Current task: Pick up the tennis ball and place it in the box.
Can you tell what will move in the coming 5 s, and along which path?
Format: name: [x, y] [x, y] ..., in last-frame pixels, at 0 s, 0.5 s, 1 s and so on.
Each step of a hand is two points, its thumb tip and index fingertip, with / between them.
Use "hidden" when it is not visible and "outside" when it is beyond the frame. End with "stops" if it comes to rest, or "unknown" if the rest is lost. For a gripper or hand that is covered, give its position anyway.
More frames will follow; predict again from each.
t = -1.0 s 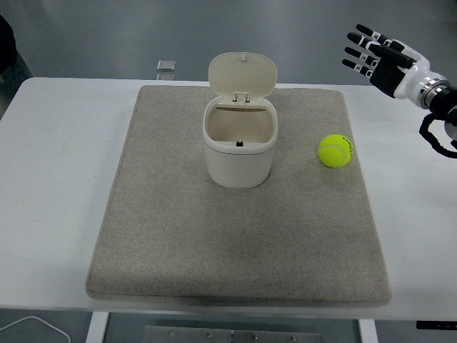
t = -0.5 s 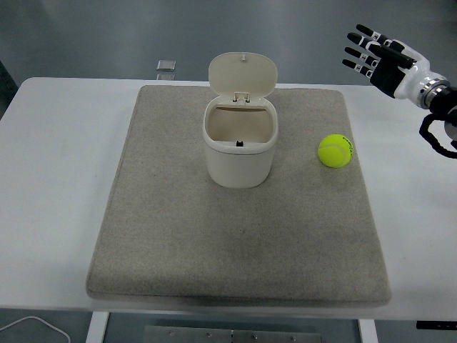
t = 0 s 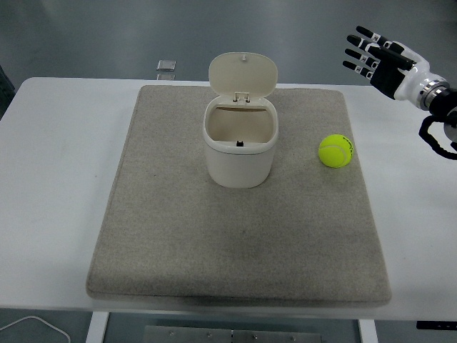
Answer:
yellow-green tennis ball: [336, 151] [336, 151] [336, 151] [336, 151] [336, 151] [336, 151] [336, 151] [336, 150] [339, 116] [316, 121] [272, 111]
black and white robot hand: [369, 49]/[357, 28] [344, 49]/[357, 30] [341, 62]/[348, 34] [334, 104]/[329, 57] [341, 146]/[327, 100] [339, 165]/[321, 121] [335, 168]/[317, 130] [331, 167]/[317, 140] [335, 134]/[318, 106] [316, 140]/[290, 110] [271, 132]/[246, 100]

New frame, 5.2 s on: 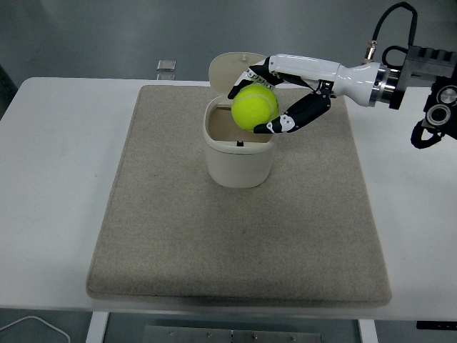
yellow-green tennis ball: [255, 108] [251, 106] [253, 115] [250, 129] [229, 152] hidden hidden hidden hidden hidden hidden
black and white robot hand: [254, 129]/[228, 96] [248, 128]/[227, 95] [247, 133]/[227, 103] [248, 137]/[226, 108] [254, 137]/[227, 102] [287, 136]/[258, 101] [317, 100]/[307, 72] [353, 65]/[347, 44] [382, 54]/[371, 38] [380, 59]/[375, 45] [371, 64]/[358, 44]

